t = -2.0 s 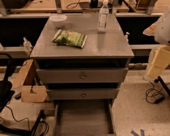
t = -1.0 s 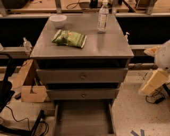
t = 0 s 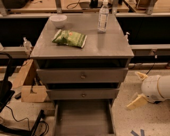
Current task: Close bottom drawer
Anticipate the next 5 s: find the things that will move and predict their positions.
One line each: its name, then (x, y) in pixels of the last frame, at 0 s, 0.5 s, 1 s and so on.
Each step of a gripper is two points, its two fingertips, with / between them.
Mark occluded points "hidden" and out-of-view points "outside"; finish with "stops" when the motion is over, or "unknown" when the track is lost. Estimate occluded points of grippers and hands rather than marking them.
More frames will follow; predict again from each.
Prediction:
robot gripper: (135, 73)/(127, 108) (136, 76)/(127, 111) (137, 80)/(126, 114) (138, 92)/(128, 124) (138, 98)/(128, 129) (137, 103)/(127, 132) (135, 111)/(126, 135) (132, 121)/(124, 135) (126, 131)/(121, 135) outside outside

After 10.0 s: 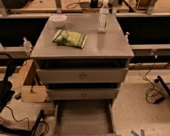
gray wooden drawer: (84, 119) (84, 118) (84, 117) (84, 116) (84, 116) (84, 113) (83, 112) (83, 111) (83, 110) (83, 109) (83, 108)
robot gripper: outside outside (100, 135)/(100, 135) (98, 134)/(98, 135) (97, 133)/(97, 135) (95, 129)/(95, 131) (93, 126)/(93, 128) (93, 125)/(93, 127) (91, 123)/(91, 125) (89, 121)/(89, 123) (89, 119)/(89, 121)

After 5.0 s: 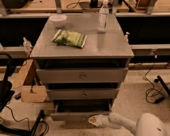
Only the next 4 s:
gray wooden drawer: (83, 108) (83, 108) (83, 108) (83, 108) (83, 107) (83, 107) (83, 106) (83, 105) (83, 104)
robot gripper: (89, 119)/(89, 121) (90, 122)/(90, 124) (90, 125)/(90, 126) (90, 121)/(90, 123) (90, 118)/(90, 120) (90, 116)/(90, 118) (90, 115)/(90, 116) (90, 113)/(90, 115) (90, 112)/(90, 113)

